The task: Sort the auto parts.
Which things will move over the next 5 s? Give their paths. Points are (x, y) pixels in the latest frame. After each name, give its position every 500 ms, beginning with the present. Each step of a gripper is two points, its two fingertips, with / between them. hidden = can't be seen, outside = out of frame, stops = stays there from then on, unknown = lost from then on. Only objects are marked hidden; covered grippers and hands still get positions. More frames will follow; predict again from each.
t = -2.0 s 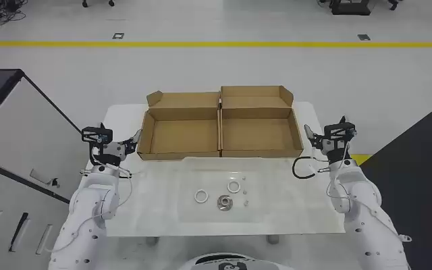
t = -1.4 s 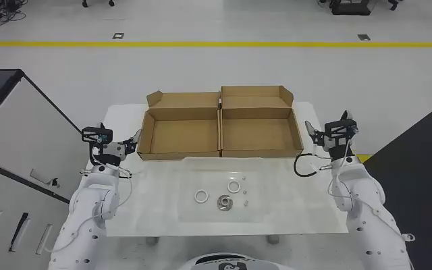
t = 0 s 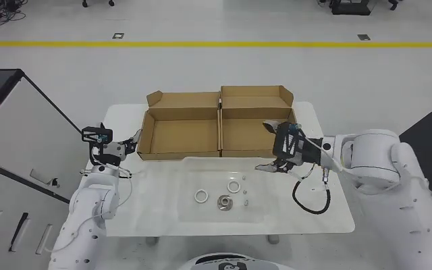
robot's right gripper: (255, 172)/(265, 123) (257, 198)/(263, 153) (257, 202)/(261, 158) (255, 204)/(257, 157) (253, 215)/(248, 169) (255, 212)/(250, 171) (249, 202)/(246, 183) (249, 208)/(246, 189) (249, 208)/(246, 193) (248, 207)/(246, 196) (246, 198)/(246, 197)

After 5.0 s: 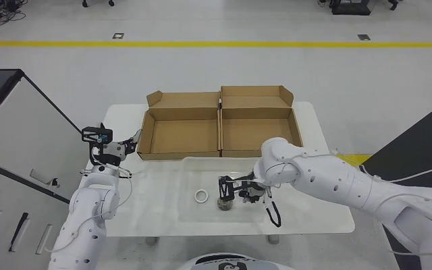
small silver bolt: (244, 200) (246, 180) (242, 172) (237, 164) (267, 157) (305, 150) (322, 141) (308, 128) (312, 121) (317, 118) (318, 117)
robot's right gripper: (246, 198)/(246, 197) (249, 177)/(249, 177) (238, 169)/(238, 169) (239, 152)/(239, 152) (241, 160)/(240, 159) (290, 138)/(289, 137) (272, 134)/(271, 133) (273, 127)/(272, 126) (343, 113)/(342, 112) (266, 119)/(265, 118) (308, 113)/(307, 112)

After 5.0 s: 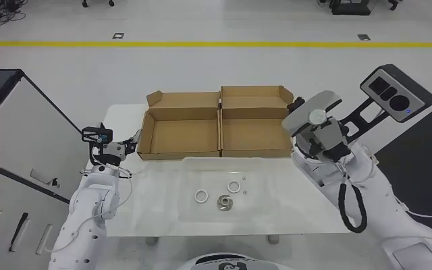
small silver bolt: (318, 117) (317, 118) (270, 111) (271, 93) (263, 88) (270, 110) (275, 127) (276, 137) stops
robot's right gripper: (308, 113)/(307, 112) (308, 114)/(307, 113) (271, 107)/(271, 107) (274, 92)/(274, 91) (267, 86)/(267, 86) (274, 109)/(274, 109) (278, 127)/(278, 127) (278, 135)/(278, 135) (278, 140)/(278, 140) (273, 142)/(283, 120) (267, 132)/(277, 97)

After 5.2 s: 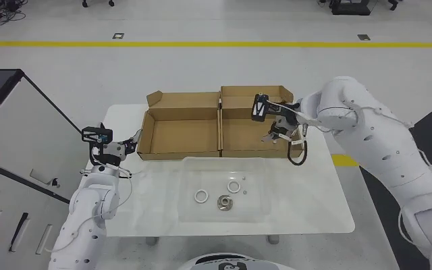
small silver bolt: (245, 192) (245, 192) (245, 192) (245, 192) (245, 192) (245, 193) (245, 193) (244, 192) (242, 188) (242, 182) (236, 169)
robot's right gripper: (262, 144)/(271, 105) (258, 184)/(259, 138) (255, 207)/(249, 165) (251, 211)/(246, 176) (249, 202)/(247, 181) (247, 200)/(245, 182) (246, 201)/(244, 185) (247, 200)/(245, 185) (246, 190)/(245, 190) (247, 179)/(247, 178) (232, 170)/(231, 169)

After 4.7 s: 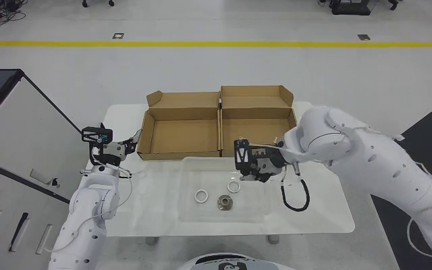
small silver bolt: (242, 178) (232, 163) (262, 152) (292, 141) (307, 134) (298, 134) (301, 131) (322, 124) (343, 117) (359, 111) (359, 111)
robot's right gripper: (244, 176)/(244, 176) (232, 161)/(232, 161) (269, 129)/(269, 129) (291, 129)/(290, 128) (345, 119)/(343, 118) (279, 126)/(278, 126) (324, 124)/(323, 123) (320, 111)/(319, 110) (314, 118)/(313, 117) (344, 112)/(342, 111) (343, 111)/(342, 111)

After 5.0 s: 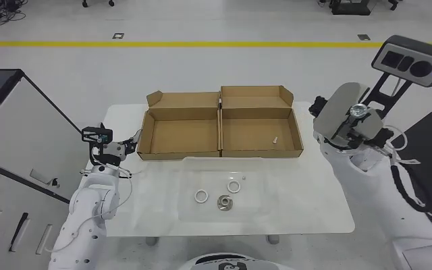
small silver bolt: (359, 111) (305, 94) (285, 99) (275, 111) (269, 123) (265, 132) (263, 137) (262, 140) hidden hidden hidden
robot's right gripper: (343, 111)/(342, 111) (301, 96)/(301, 95) (285, 98)/(285, 98) (274, 110)/(274, 110) (271, 122)/(271, 122) (268, 130)/(269, 129) (263, 136)/(263, 136) (263, 141)/(266, 136) (260, 133)/(270, 118) (256, 132)/(266, 110) (248, 165)/(253, 139)

